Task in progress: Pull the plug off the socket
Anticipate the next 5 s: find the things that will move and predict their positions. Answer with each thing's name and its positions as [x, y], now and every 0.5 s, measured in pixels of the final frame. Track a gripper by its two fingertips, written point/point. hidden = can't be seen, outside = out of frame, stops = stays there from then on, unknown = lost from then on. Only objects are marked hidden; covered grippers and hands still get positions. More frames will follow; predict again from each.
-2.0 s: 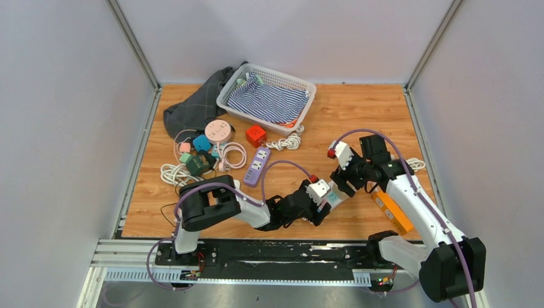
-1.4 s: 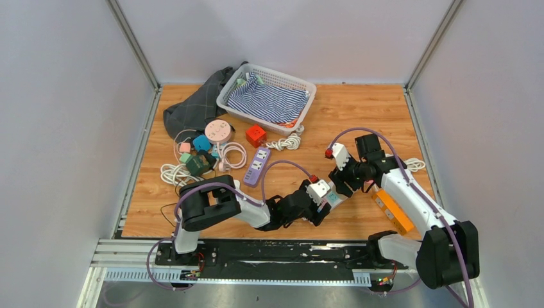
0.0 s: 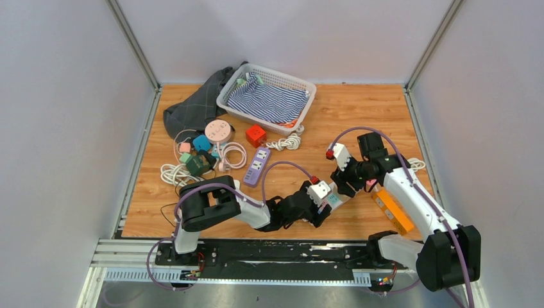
white power strip with coloured sockets: [338, 197] [338, 197] [338, 197] [338, 197] [338, 197] [337, 197] [338, 198] [338, 198] [338, 198] [332, 198] [327, 198]
beige cube plug: hidden hidden hidden hidden [347, 191] hidden hidden hidden hidden hidden [334, 194]
robot's left gripper: [317, 197]/[330, 213] [317, 197]/[330, 213] [317, 197]/[330, 213] [317, 197]/[330, 213] [317, 197]/[330, 213] [316, 198]/[330, 213] [318, 198]/[331, 213] [316, 199]/[330, 214] [317, 199]/[330, 214] [316, 199]/[329, 215] [310, 189]/[325, 209]
robot's right gripper: [338, 192]/[345, 179] [338, 191]/[345, 178] [338, 191]/[345, 178] [336, 197]/[346, 178] [337, 196]/[345, 181] [336, 192]/[343, 180] [338, 192]/[345, 179] [338, 194]/[345, 181] [338, 194]/[345, 181] [333, 200]/[341, 178] [342, 190]/[356, 167]

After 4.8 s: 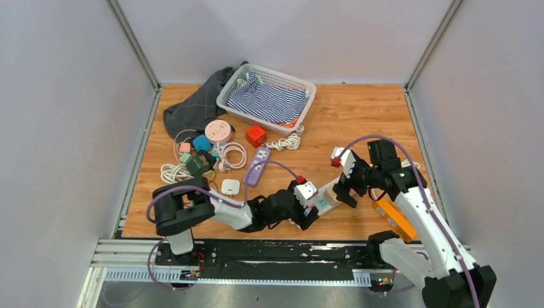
robot's left gripper: [306, 198]/[320, 216] [311, 186]/[325, 208] [322, 180]/[338, 201] [324, 183]/[338, 205] [330, 188]/[337, 200] [329, 188]/[337, 201] [328, 188]/[336, 202] [327, 188]/[336, 200] stops
robot's right gripper: [337, 198]/[346, 175] [347, 183]/[364, 165] [353, 177]/[373, 163] [361, 175]/[383, 164] [361, 176]/[383, 165] [351, 181]/[368, 170] [347, 184]/[363, 174] [345, 184]/[358, 176] stops

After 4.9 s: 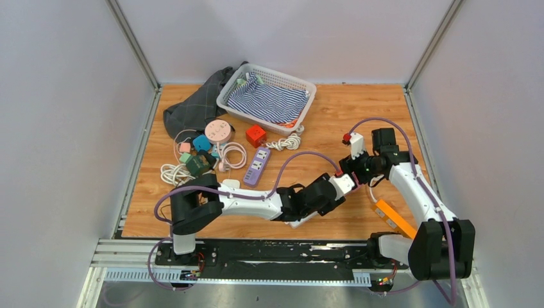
beige cube plug: hidden hidden hidden hidden hidden hidden hidden [269, 153] [258, 146] hidden hidden
robot's left gripper: [323, 188]/[332, 200] [322, 187]/[332, 199] [322, 188]/[331, 200] [321, 186]/[331, 197] [320, 186]/[329, 199] [318, 177]/[329, 189] [305, 178]/[316, 190] [269, 160]/[281, 167] [239, 142]/[251, 141] [241, 139]/[253, 134] [236, 153]/[252, 145]
robot's right gripper: [343, 184]/[355, 175] [342, 184]/[355, 175] [342, 184]/[354, 176] [341, 183]/[354, 175] [341, 183]/[353, 175] [342, 182]/[354, 173] [346, 188]/[364, 176] [345, 184]/[363, 168] [350, 179]/[370, 163] stops

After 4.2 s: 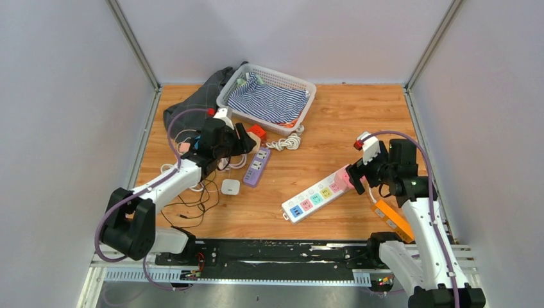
robot's left gripper: [243, 144]/[254, 142] [239, 150]/[250, 145] [234, 154]/[251, 145] [242, 139]/[259, 138] [281, 154]/[291, 164] [287, 162]/[300, 176] [285, 166]/[303, 184] [301, 182]/[313, 205] [304, 191]/[313, 214] [302, 195]/[309, 213] [289, 187]/[294, 205]
robot's right gripper: [350, 179]/[371, 163] [351, 179]/[372, 163] [351, 180]/[372, 164] [351, 179]/[371, 163] [344, 192]/[360, 169] [345, 198]/[353, 171] [346, 193]/[357, 168] [358, 177]/[378, 161] [361, 176]/[382, 161] [361, 175]/[382, 161] [358, 179]/[378, 163]

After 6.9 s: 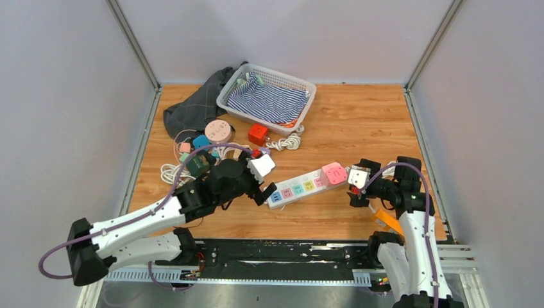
robot's left gripper: [259, 164]/[276, 187] [257, 164]/[274, 186] [258, 165]/[275, 187] [258, 165]/[275, 187] [258, 165]/[275, 187] [258, 165]/[275, 187] [277, 168]/[290, 193] [304, 167]/[312, 195] [325, 165]/[331, 189] [333, 169]/[336, 179] [335, 169]/[336, 172]
robot's right gripper: [347, 191]/[354, 166] [346, 187]/[351, 164] [344, 187]/[349, 164] [344, 182]/[351, 160] [344, 180]/[353, 158] [343, 177]/[354, 156] [345, 170]/[357, 153] [344, 169]/[356, 154] [343, 167]/[353, 155] [345, 169]/[354, 158] [346, 169]/[358, 157]

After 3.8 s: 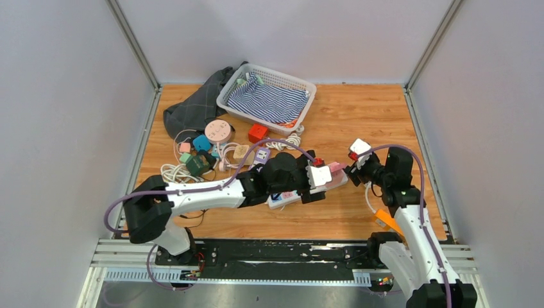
white power strip with coloured sockets: [307, 188] [306, 188] [306, 188] [304, 187] [299, 185] [299, 185] [299, 186] [301, 190] [308, 196] stops
robot's left gripper: [319, 165]/[326, 191] [332, 165]/[336, 180] [335, 170]/[336, 173] [330, 164]/[331, 167] [325, 166]/[326, 168] [328, 174]/[330, 177] [324, 168]/[325, 170] [324, 169]/[326, 170] [330, 168]/[333, 169] stops
robot's right gripper: [343, 168]/[354, 155] [344, 168]/[354, 158] [345, 170]/[354, 160] [350, 168]/[362, 156] [349, 173]/[361, 162] [350, 175]/[360, 167] [346, 177]/[356, 166] [335, 187]/[346, 166] [334, 186]/[345, 166] [331, 188]/[341, 168] [331, 186]/[339, 169]

